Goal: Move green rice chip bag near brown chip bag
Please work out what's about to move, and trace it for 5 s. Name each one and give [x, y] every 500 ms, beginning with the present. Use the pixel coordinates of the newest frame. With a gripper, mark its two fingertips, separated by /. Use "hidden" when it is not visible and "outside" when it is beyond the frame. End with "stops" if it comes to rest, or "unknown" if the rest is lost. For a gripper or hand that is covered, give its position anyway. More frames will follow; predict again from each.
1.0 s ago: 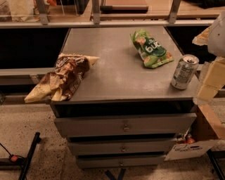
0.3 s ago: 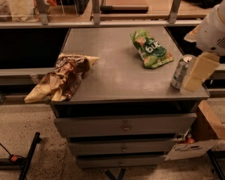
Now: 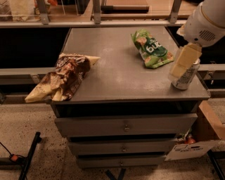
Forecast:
green rice chip bag: [151, 49] [151, 49] [151, 49] [151, 49] [151, 49] [151, 49] [151, 49] [151, 49] [150, 49] [142, 43] [133, 33]
robot gripper: [171, 78]/[178, 32] [159, 62]/[172, 27] [152, 54]/[166, 27] [149, 53]/[163, 28] [142, 50]/[156, 28] [137, 47]/[149, 29] [133, 47]/[145, 31] [137, 48]/[146, 35] [137, 49]/[143, 41] [131, 43]/[135, 37] [121, 33]/[125, 28]

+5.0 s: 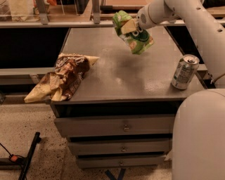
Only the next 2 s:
green rice chip bag: [133, 33] [116, 28] [105, 26] [96, 32] [84, 50]
robot gripper: [121, 33]/[125, 28] [105, 28]/[108, 24] [94, 28]/[98, 23] [88, 31]/[94, 22] [86, 36]/[97, 18]

